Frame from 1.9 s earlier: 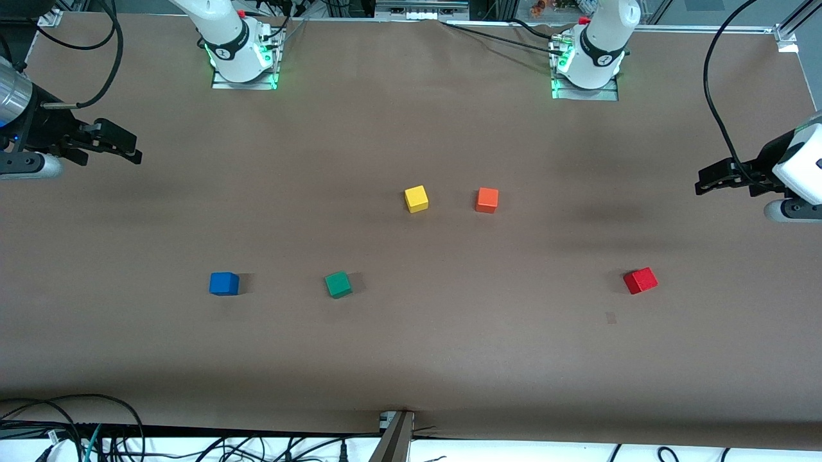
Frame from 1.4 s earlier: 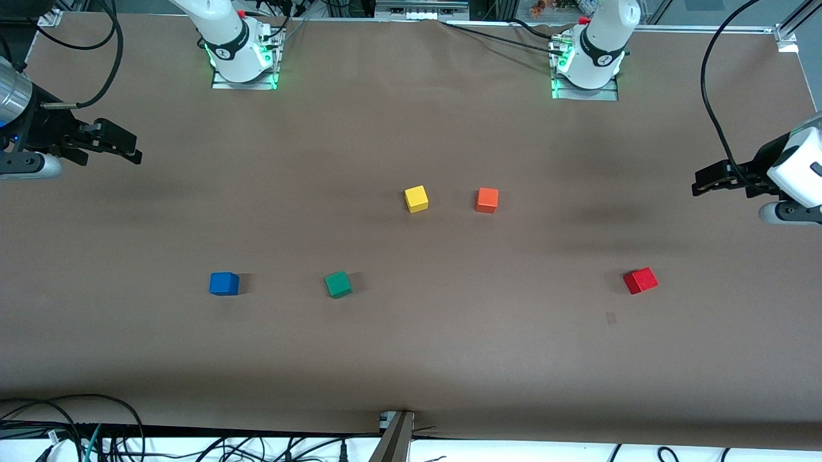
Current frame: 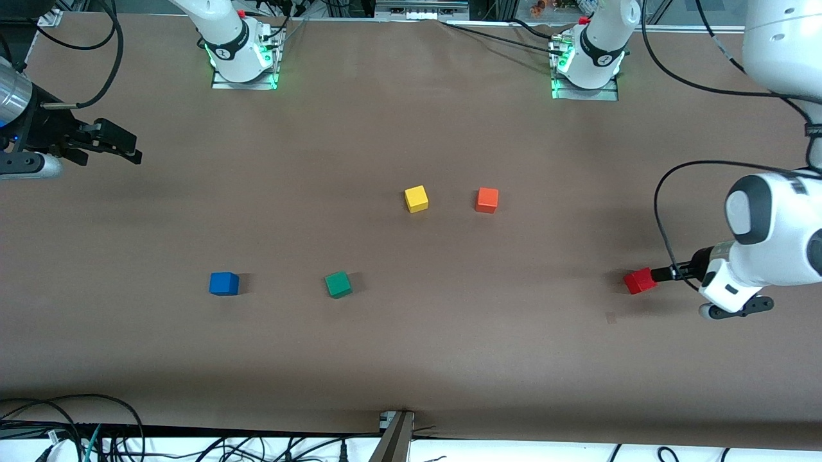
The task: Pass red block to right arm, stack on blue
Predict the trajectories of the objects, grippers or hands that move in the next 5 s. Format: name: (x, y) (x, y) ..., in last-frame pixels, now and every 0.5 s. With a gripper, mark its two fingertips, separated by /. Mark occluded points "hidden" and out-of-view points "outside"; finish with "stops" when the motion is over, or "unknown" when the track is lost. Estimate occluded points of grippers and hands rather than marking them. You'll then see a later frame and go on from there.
red block: (640, 280) (640, 280) (639, 281) (638, 282) (639, 283) (641, 278) (621, 272) (576, 266) (515, 262) (460, 257) (438, 253)
robot's left gripper: (653, 275)/(689, 269) (636, 285)/(668, 278) (625, 285)/(656, 277) (629, 284)/(648, 279) (631, 288)/(651, 285) (635, 278)/(658, 278) (616, 267)/(641, 276) (575, 252)/(589, 274) (525, 246)/(528, 272) (457, 244)/(457, 272) (421, 239)/(420, 267)
robot's right gripper: (88, 161)/(138, 160) (88, 161)/(137, 160) (88, 161)/(137, 160) (88, 161)/(137, 160) (88, 161)/(137, 160) (88, 161)/(137, 160) (88, 161)/(137, 160) (88, 161)/(137, 160) (88, 162)/(137, 161) (106, 180)/(155, 177) (161, 178)/(204, 169)

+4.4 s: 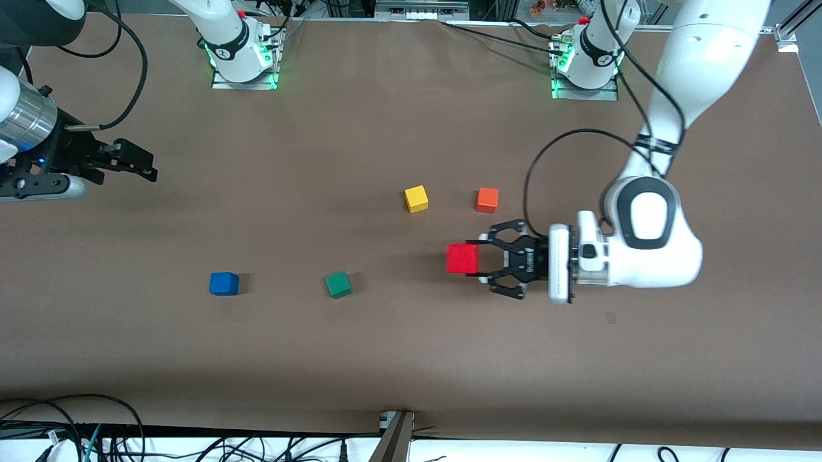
red block: (462, 258) (440, 254) (418, 249) (404, 246) (388, 246) (371, 248) (363, 252) stops
robot's left gripper: (465, 244)/(465, 272) (424, 240)/(423, 268) (416, 238)/(415, 266) (407, 236)/(406, 264) (391, 234)/(391, 262) (371, 235)/(372, 263) (365, 241)/(366, 268) stops
robot's right gripper: (104, 180)/(153, 177) (150, 178)/(196, 170) (198, 198)/(222, 193) (225, 225)/(225, 229) (267, 239)/(257, 247) (298, 261)/(289, 262) (314, 271)/(308, 269) (334, 271)/(330, 269) (344, 271)/(341, 269) (348, 272)/(346, 270) (356, 272)/(355, 270)

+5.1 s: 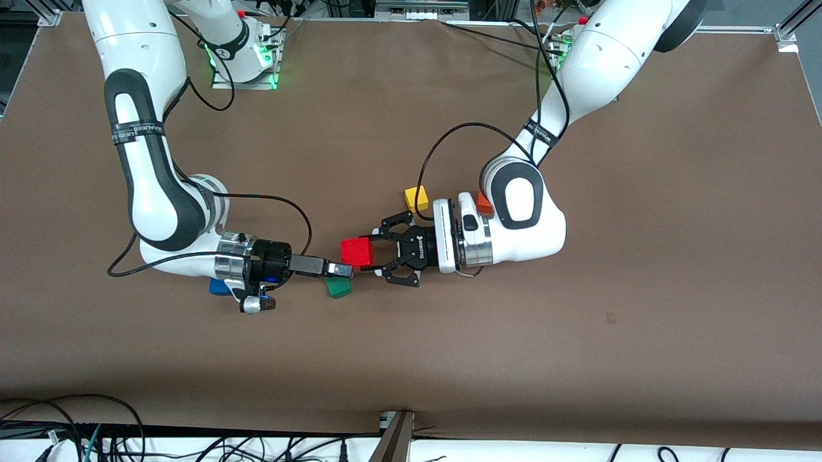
red block: (357, 252) (357, 252) (356, 252) (355, 252) (355, 252) (355, 252) (348, 255) (320, 255) (271, 251) (218, 246) (199, 244)
robot's left gripper: (358, 242)/(360, 269) (358, 242)/(360, 269) (357, 241)/(359, 268) (357, 241)/(359, 269) (357, 241)/(358, 268) (356, 241)/(358, 268) (357, 232)/(360, 273) (363, 234)/(368, 281) (408, 261)/(416, 304) (497, 278)/(514, 314) (566, 268)/(595, 298)
robot's right gripper: (356, 273)/(355, 270) (356, 272)/(355, 271) (355, 270)/(354, 268) (356, 269)/(354, 267) (358, 268)/(357, 267) (357, 268)/(356, 267) (351, 271)/(350, 269) (327, 273)/(328, 270) (257, 271)/(266, 267) (204, 256)/(221, 252) (180, 263)/(201, 263)

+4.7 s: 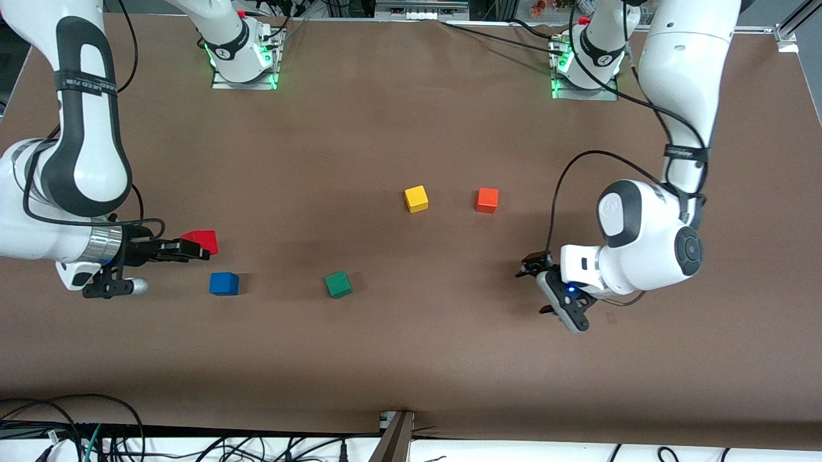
red block: (200, 244) (198, 244) (195, 245) (198, 260) (202, 271) (206, 276) (210, 280) stops
robot's left gripper: (517, 276)/(538, 309) (593, 268)/(626, 298) (695, 257)/(742, 285) (722, 215)/(772, 224) (713, 199)/(758, 199) (715, 192)/(764, 191) (708, 189)/(756, 189) (705, 191)/(753, 191) stops
robot's right gripper: (189, 258)/(208, 256) (188, 261)/(211, 262) (180, 255)/(205, 255) (181, 271)/(206, 270) (186, 283)/(211, 282) (190, 288)/(214, 288) (192, 290)/(216, 292) stops

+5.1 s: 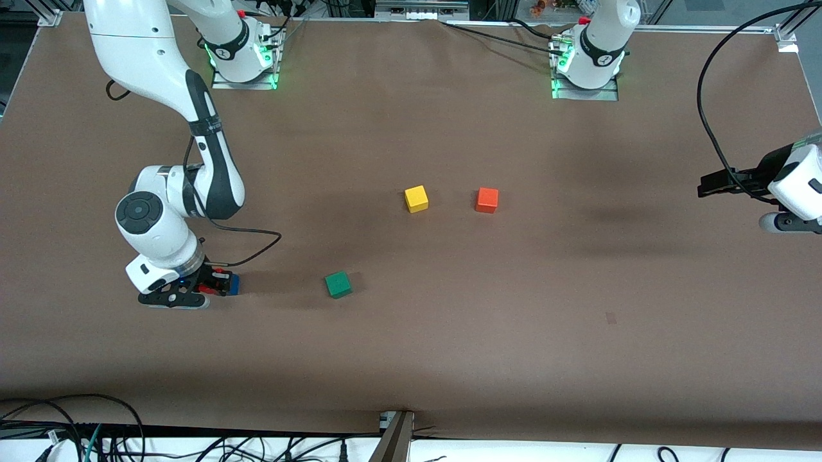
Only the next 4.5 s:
robot's right gripper: (199, 292)/(222, 294) (192, 291)/(227, 294) (186, 295)/(225, 298) (170, 283)/(211, 286) (150, 257)/(193, 261) (125, 198)/(170, 201) (89, 151)/(135, 155) (77, 162)/(123, 168) (77, 164)/(123, 170) (70, 162)/(116, 170)

